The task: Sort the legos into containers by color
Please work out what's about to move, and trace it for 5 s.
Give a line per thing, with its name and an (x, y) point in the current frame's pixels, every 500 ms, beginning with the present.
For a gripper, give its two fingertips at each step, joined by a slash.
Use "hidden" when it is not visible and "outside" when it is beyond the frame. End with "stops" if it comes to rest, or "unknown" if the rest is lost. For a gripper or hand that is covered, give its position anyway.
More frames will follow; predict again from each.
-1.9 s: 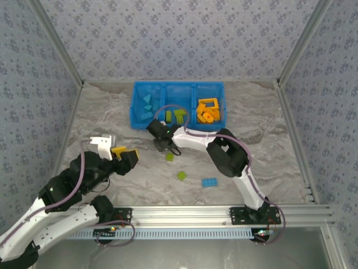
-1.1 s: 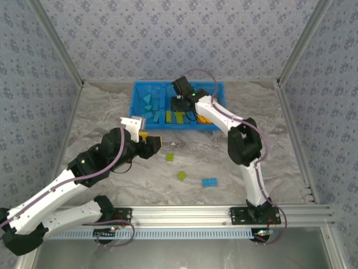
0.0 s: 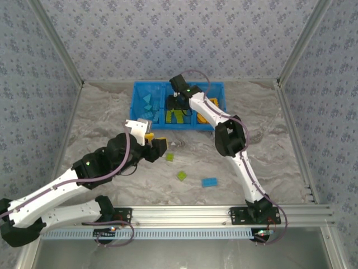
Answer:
robot's left gripper: (153, 136)/(165, 139) (161, 139)/(173, 143) (188, 170)/(196, 183) (208, 173)/(213, 188) (210, 178)/(213, 186) (203, 167)/(206, 172) (154, 121)/(159, 121) (144, 102)/(149, 101) (142, 101)/(147, 101) (141, 103)/(149, 104) (143, 92)/(151, 92)
robot's right gripper: (169, 105)/(179, 105) (184, 99)/(195, 99) (220, 143)/(232, 141) (239, 166)/(250, 167) (239, 166)/(250, 167) (230, 164)/(240, 164) (195, 148)/(205, 146) (180, 132)/(190, 130) (182, 132)/(192, 130) (184, 133)/(195, 130) (186, 138)/(197, 135)

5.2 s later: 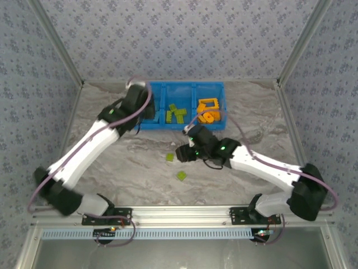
green square lego brick: (169, 157) hidden hidden hidden hidden hidden hidden hidden (185, 100) stops
robot's left gripper: (140, 106)/(149, 106) (135, 150)/(142, 151) (136, 152)/(144, 152) (138, 152)/(145, 152) (148, 142)/(155, 143) (152, 140)/(159, 140) (154, 141)/(161, 142) (164, 155)/(173, 159) (177, 166)/(186, 173) (178, 172)/(184, 178) (174, 157)/(179, 159)
robot's right gripper: (179, 153)/(190, 149) (167, 164)/(178, 155) (169, 160)/(177, 152) (171, 156)/(176, 152) (173, 116)/(179, 114) (174, 104)/(180, 102) (174, 103)/(182, 102) (192, 98)/(202, 97) (217, 159)/(227, 154) (214, 163)/(224, 159) (209, 159)/(219, 156)

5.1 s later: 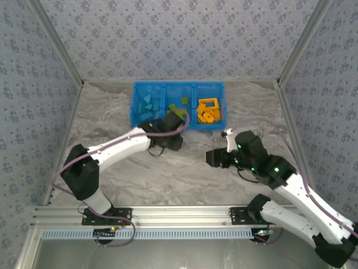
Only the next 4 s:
robot's left gripper: (173, 143)/(178, 144) (179, 107)/(184, 107) (181, 116)/(186, 115) (180, 118)/(187, 116) (173, 110)/(179, 109) (133, 139)/(150, 137) (85, 138)/(106, 129) (93, 145)/(112, 140) (96, 132)/(115, 128)
robot's right gripper: (205, 155)/(216, 153) (197, 131)/(209, 130) (199, 130)/(210, 129) (200, 130)/(211, 129) (208, 126)/(219, 125) (214, 138)/(234, 135) (253, 126)/(275, 135) (248, 133)/(267, 138) (240, 131)/(259, 133)

